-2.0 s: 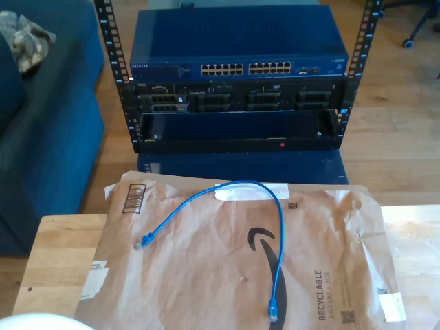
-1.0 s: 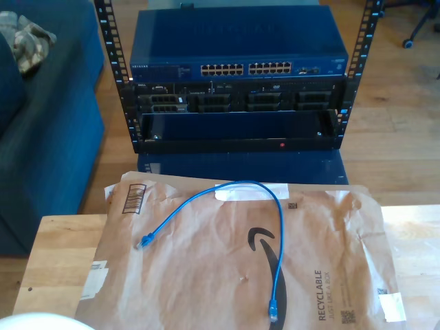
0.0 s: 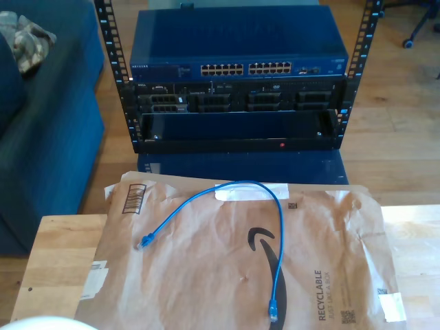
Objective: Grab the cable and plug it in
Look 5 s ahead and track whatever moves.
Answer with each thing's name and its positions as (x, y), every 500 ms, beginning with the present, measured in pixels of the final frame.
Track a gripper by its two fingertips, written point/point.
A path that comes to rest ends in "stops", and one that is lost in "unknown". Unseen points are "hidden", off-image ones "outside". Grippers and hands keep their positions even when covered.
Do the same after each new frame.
blue ethernet cable: (250, 182) (250, 182) (250, 182) (250, 182) (250, 182) (250, 182) (252, 186) (275, 195) (313, 209) (336, 244) (317, 266)
robot's left gripper: outside outside outside/(18, 300) outside/(23, 302) outside/(25, 304) outside/(26, 306) outside/(26, 306) outside/(25, 305) (34, 317)/(44, 274) (62, 287)/(70, 247) (76, 267)/(83, 227)
robot's right gripper: outside outside (357, 227)/(389, 265) (209, 214)/(236, 242) (178, 207)/(204, 232) (160, 209)/(184, 232) (163, 220)/(186, 241) (174, 231)/(176, 233) (198, 199)/(199, 202) (240, 209)/(241, 212) (218, 224)/(218, 227)

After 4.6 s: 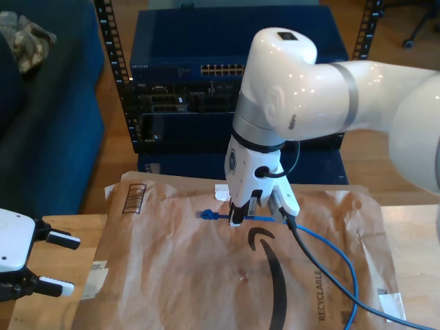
blue ethernet cable: (340, 252) (311, 270) (286, 277) (264, 270) (259, 267) (258, 266) (258, 266) (264, 261) (272, 256) (278, 249) (279, 237)
robot's left gripper: (64, 286)/(71, 246) (81, 264)/(88, 224) (106, 223)/(111, 184) (116, 214)/(118, 183) (125, 214)/(128, 186) (126, 213)/(128, 190) (126, 208)/(127, 192) (129, 204)/(129, 198) (146, 209)/(147, 205) (149, 152)/(153, 151) (124, 128)/(129, 128)
robot's right gripper: (237, 215)/(238, 219) (215, 226)/(215, 229) (195, 222)/(195, 225) (174, 217)/(174, 220) (172, 214)/(172, 217) (172, 213)/(172, 216) (172, 212)/(172, 215) (172, 213)/(172, 216) (170, 167)/(170, 205) (200, 62)/(204, 126) (143, 82)/(155, 154)

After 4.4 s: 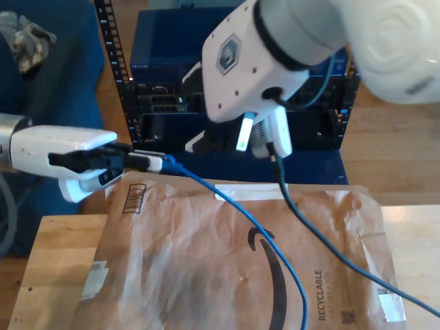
blue ethernet cable: (278, 251) (279, 240) (280, 228) (281, 217) (283, 215) (291, 209) (319, 197) (357, 199) (399, 196) (426, 203) (429, 204)
robot's left gripper: (154, 164)/(157, 162) (125, 128)/(129, 127) (121, 130)/(126, 130) (122, 128)/(127, 128) (126, 128)/(131, 128) (126, 128)/(131, 128) (97, 124)/(138, 123) (5, 187)/(29, 177) outside outside outside
robot's right gripper: (197, 80)/(199, 138) (158, 74)/(167, 145) (153, 87)/(162, 152) (152, 97)/(160, 151) (153, 103)/(158, 144) (153, 109)/(156, 133) (155, 118)/(156, 127) (234, 83)/(233, 90) (310, 96)/(309, 102) (361, 113)/(360, 119) (383, 122)/(382, 128)

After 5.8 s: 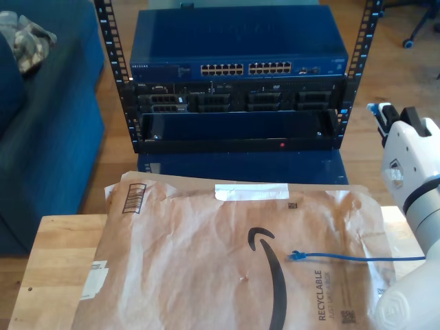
blue ethernet cable: (434, 206) (434, 208) (430, 208) (422, 217) (410, 223) (378, 213) (378, 213) (374, 192) (382, 200) (375, 179) (373, 168)
robot's right gripper: (387, 114)/(386, 119) (388, 116)/(387, 121) (376, 118)/(375, 124) (339, 139)/(339, 145) (308, 143)/(308, 148) (275, 122)/(275, 127) (276, 123)/(278, 128) (278, 87)/(279, 92) (306, 103)/(306, 107) (316, 79)/(315, 83) (319, 83)/(317, 87)

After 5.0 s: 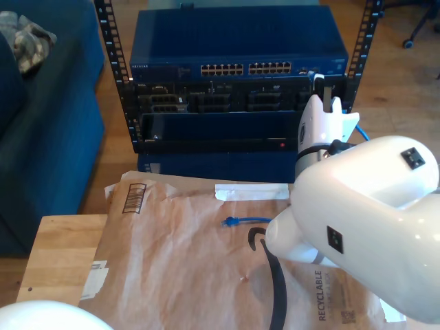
blue ethernet cable: (373, 168) (364, 174) (360, 175) stops
robot's right gripper: (319, 83)/(317, 87) (303, 76)/(302, 79) (298, 78)/(297, 82) (295, 77)/(294, 80) (293, 75)/(293, 78) (294, 75)/(293, 79) (295, 75)/(294, 78) (294, 74)/(294, 78) (293, 74)/(293, 78) stops

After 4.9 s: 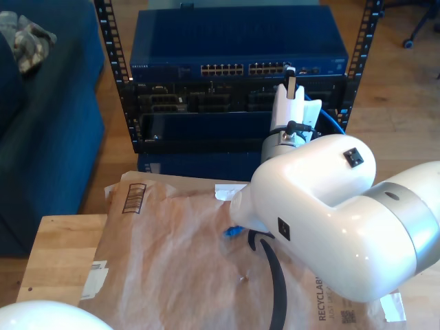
blue ethernet cable: (356, 175) (356, 175) (356, 175) (355, 176) (354, 176) (353, 177) (350, 180) (348, 183) (344, 184) stops
robot's right gripper: (291, 75)/(290, 78) (291, 74)/(290, 77) (292, 73)/(292, 76) (290, 73)/(289, 77) (287, 67)/(286, 71) (291, 69)/(288, 84) (289, 83)/(288, 113) (349, 82)/(362, 123) outside outside outside

